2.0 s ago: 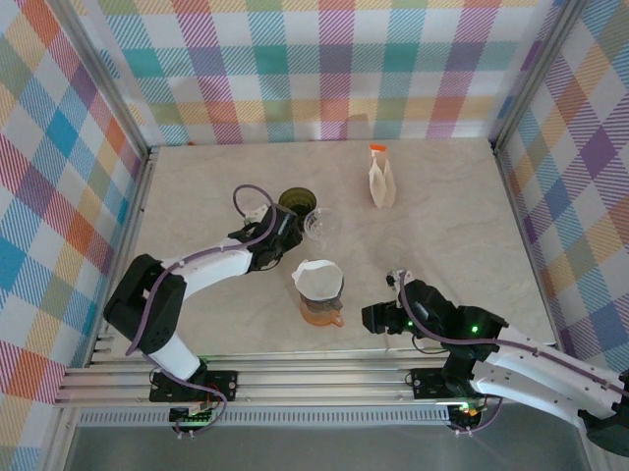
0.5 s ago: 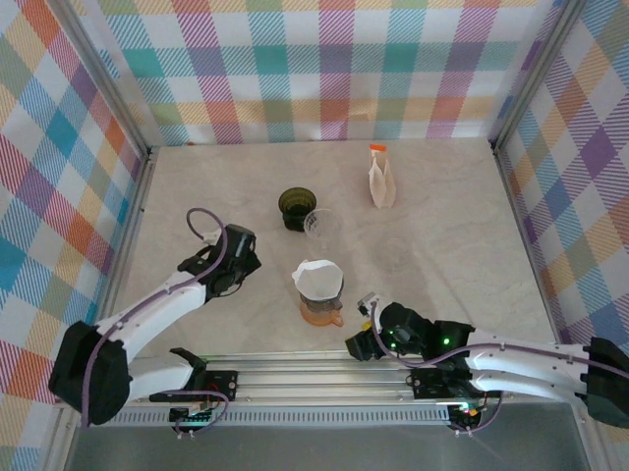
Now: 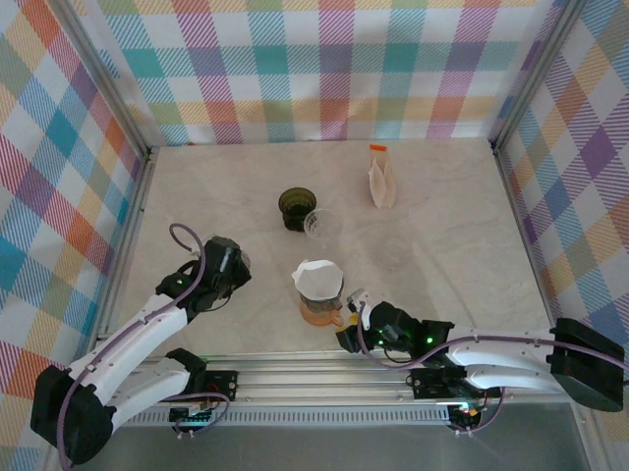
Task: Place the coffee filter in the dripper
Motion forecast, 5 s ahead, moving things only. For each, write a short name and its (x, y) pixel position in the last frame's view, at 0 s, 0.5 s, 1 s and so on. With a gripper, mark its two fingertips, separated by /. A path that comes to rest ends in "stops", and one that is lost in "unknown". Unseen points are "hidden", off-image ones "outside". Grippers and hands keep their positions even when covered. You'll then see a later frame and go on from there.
orange carafe with lined dripper: (319, 292) (319, 292) (316, 289) (290, 271) (266, 251) (248, 235) stops
grey glass carafe: (231, 262) (228, 264) (224, 268) (219, 273) (216, 278) (221, 283) (262, 285) (289, 287) (308, 289) (323, 292) (322, 293)
robot's left gripper: (237, 271)/(240, 269) (236, 275)/(239, 273) (233, 278)/(236, 276) (229, 285)/(232, 283) (222, 293)/(225, 291) (225, 296)/(228, 294) (261, 303)/(265, 302) (312, 306)/(315, 306) (316, 308)/(326, 310) (300, 289)/(325, 292) (271, 299)/(302, 298)
robot's right gripper: (337, 332)/(349, 321) (333, 328)/(342, 320) (326, 320)/(334, 312) (308, 298)/(316, 291) (272, 268)/(280, 262) (266, 266)/(279, 259) (301, 273)/(318, 266) (356, 261)/(378, 257) (366, 272)/(391, 270) (335, 262)/(359, 258) (318, 246)/(340, 245)

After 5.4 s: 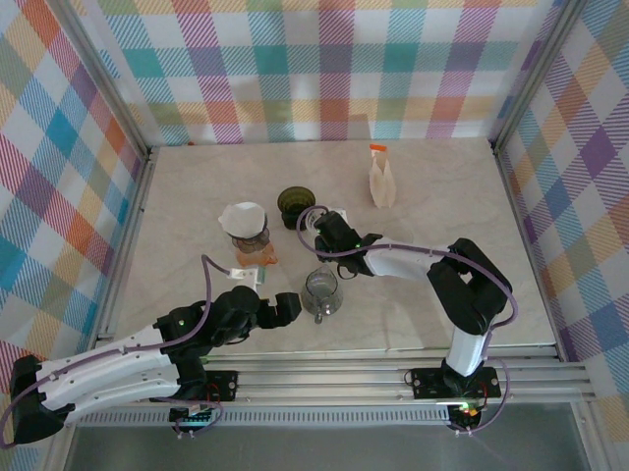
clear dripper: (323, 226) (336, 213) (327, 240) (319, 264) (321, 268) stops
robot's left gripper: (267, 301)/(297, 299) (261, 301)/(293, 299) (252, 301)/(284, 298) (247, 303)/(278, 299) (246, 306)/(277, 301) (246, 306)/(277, 301) (246, 306)/(277, 302) (247, 304)/(279, 300) (253, 301)/(286, 300) (257, 296)/(291, 299) (260, 295)/(294, 298)
robot's right gripper: (322, 243)/(331, 242) (339, 238)/(342, 238) (333, 264)/(337, 262) (332, 284)/(335, 282) (333, 291)/(336, 289) (334, 292)/(339, 289) (328, 299)/(352, 284) (352, 247)/(374, 241) (373, 199)/(384, 199) (381, 178)/(388, 178) (380, 178)/(387, 177)

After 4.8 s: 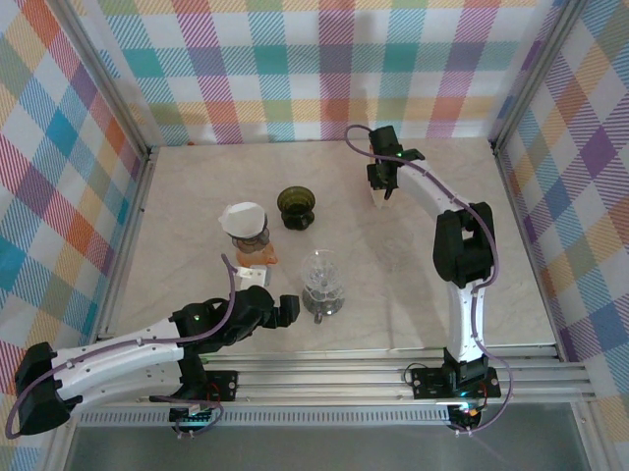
paper coffee filter: (378, 183) (378, 183) (378, 183) (377, 183) (373, 181) (363, 193) (350, 229) (339, 264) (332, 264) (326, 266) (324, 266)
robot's left gripper: (259, 296)/(293, 299) (261, 296)/(296, 300) (263, 296)/(297, 299) (263, 296)/(297, 299) (263, 295)/(297, 299) (260, 293)/(294, 296) (250, 290)/(284, 292) (247, 288)/(281, 291) (255, 282)/(287, 284) (283, 268)/(309, 267) (289, 266)/(307, 263)
robot's right gripper: (381, 179)/(388, 178) (380, 176)/(385, 176) (378, 168)/(384, 167) (380, 177)/(381, 177) (380, 175)/(380, 175) (385, 178)/(385, 178) (361, 235)/(361, 234) (348, 251)/(349, 251) (341, 253)/(341, 252) stops

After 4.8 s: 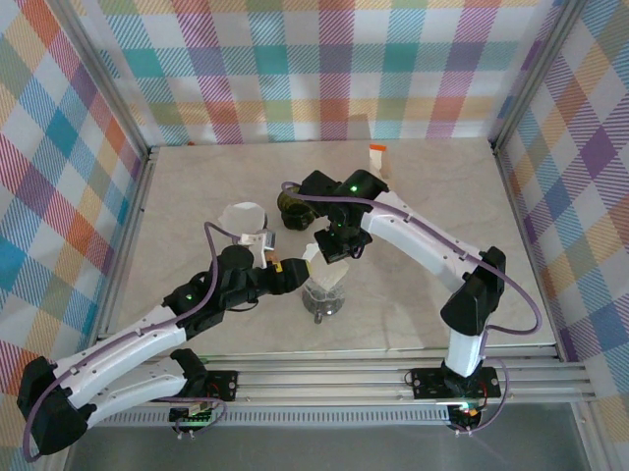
robot's right gripper: (339, 255)/(339, 255) (336, 254)/(337, 254) (333, 257)/(354, 248) (334, 271)/(356, 262) (332, 269)/(355, 260) (336, 259)/(349, 254) (336, 259)/(344, 256) (337, 259)/(342, 257) (341, 256)/(341, 256) (340, 261)/(340, 261) (339, 261)/(341, 260)

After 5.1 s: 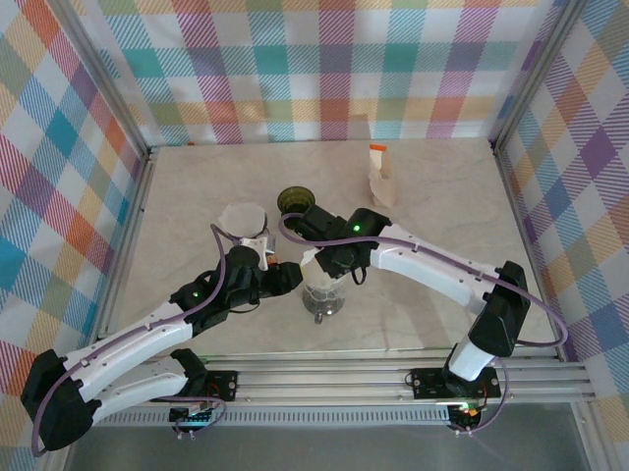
robot's right gripper: (335, 262)/(344, 256) (323, 261)/(346, 249) (322, 270)/(344, 258) (322, 276)/(344, 265) (321, 275)/(343, 265) (321, 275)/(343, 265) (321, 275)/(343, 265) (321, 275)/(343, 265) (320, 275)/(343, 265) (320, 272)/(344, 261) (325, 261)/(350, 251)

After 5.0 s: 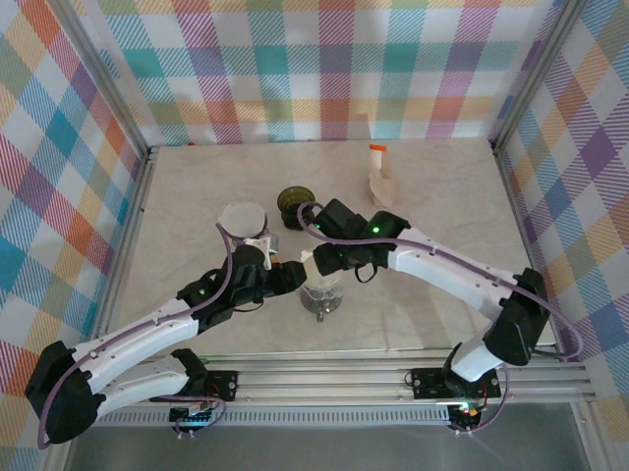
robot's left gripper: (294, 273)/(305, 270) (294, 272)/(305, 270) (293, 273)/(305, 270) (293, 273)/(304, 270) (293, 273)/(304, 270) (292, 274)/(305, 270) (289, 273)/(306, 268) (281, 268)/(301, 262) (262, 292)/(284, 290) (273, 322)/(294, 326) (300, 326)/(319, 336)
robot's right gripper: (324, 261)/(350, 251) (339, 269)/(363, 261) (335, 266)/(361, 257) (320, 261)/(345, 247) (326, 252)/(351, 242) (332, 246)/(359, 237) (340, 251)/(367, 244) (350, 251)/(379, 245) (369, 284)/(396, 279) (372, 309)/(396, 306) (373, 306)/(396, 304)

